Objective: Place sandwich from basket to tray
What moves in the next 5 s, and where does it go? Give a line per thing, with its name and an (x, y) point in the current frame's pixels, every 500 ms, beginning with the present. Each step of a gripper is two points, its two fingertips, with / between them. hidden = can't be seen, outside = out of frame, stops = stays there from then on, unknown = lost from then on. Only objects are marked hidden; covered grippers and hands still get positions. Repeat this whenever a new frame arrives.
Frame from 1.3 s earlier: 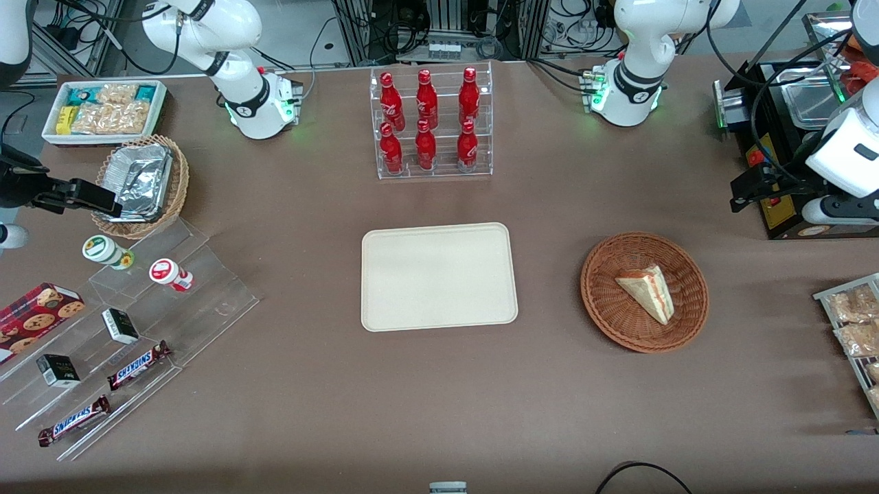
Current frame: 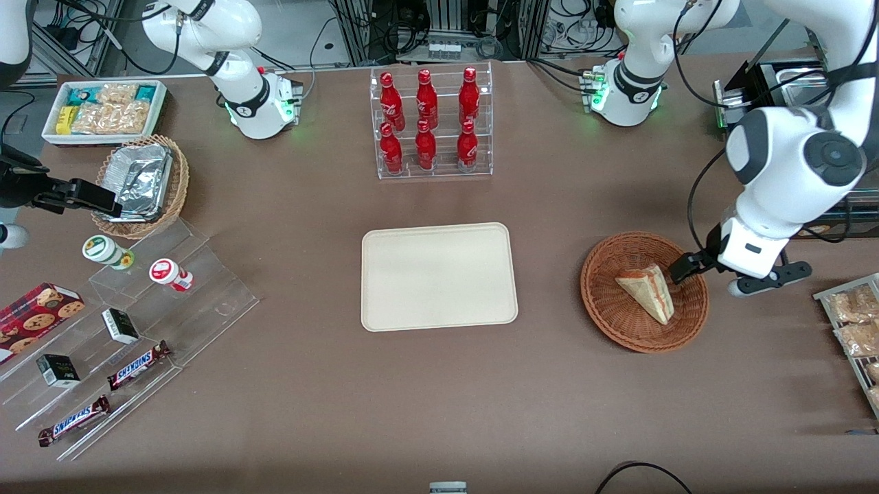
triangular sandwich: (648, 291) (648, 291) (648, 291) (648, 291) (648, 291) (653, 292) (600, 291) (541, 289) (483, 287) (462, 281) (447, 275)
gripper: (677, 280)/(717, 269) (649, 284)/(680, 266) (644, 282)/(675, 263) (639, 287)/(668, 268) (635, 289)/(662, 272) (646, 286)/(656, 280) (646, 276)/(653, 273) (558, 271)/(566, 270) (475, 267)/(483, 266) (444, 257)/(451, 257) (434, 253)/(440, 253)

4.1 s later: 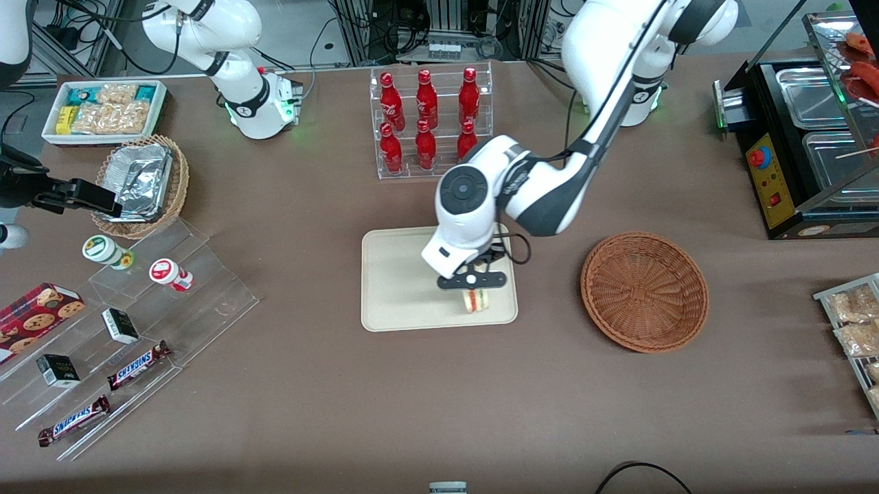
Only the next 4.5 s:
triangular sandwich: (475, 287) (460, 280) (445, 274) (435, 270) stops
gripper: (469, 266)/(476, 265) (443, 256)/(450, 256) (433, 253)/(440, 253) (429, 257)/(443, 257) (416, 260)/(455, 256) (475, 256)/(520, 244) (574, 251)/(624, 243) (669, 228)/(723, 228) (710, 210)/(767, 213) (713, 204)/(772, 207)

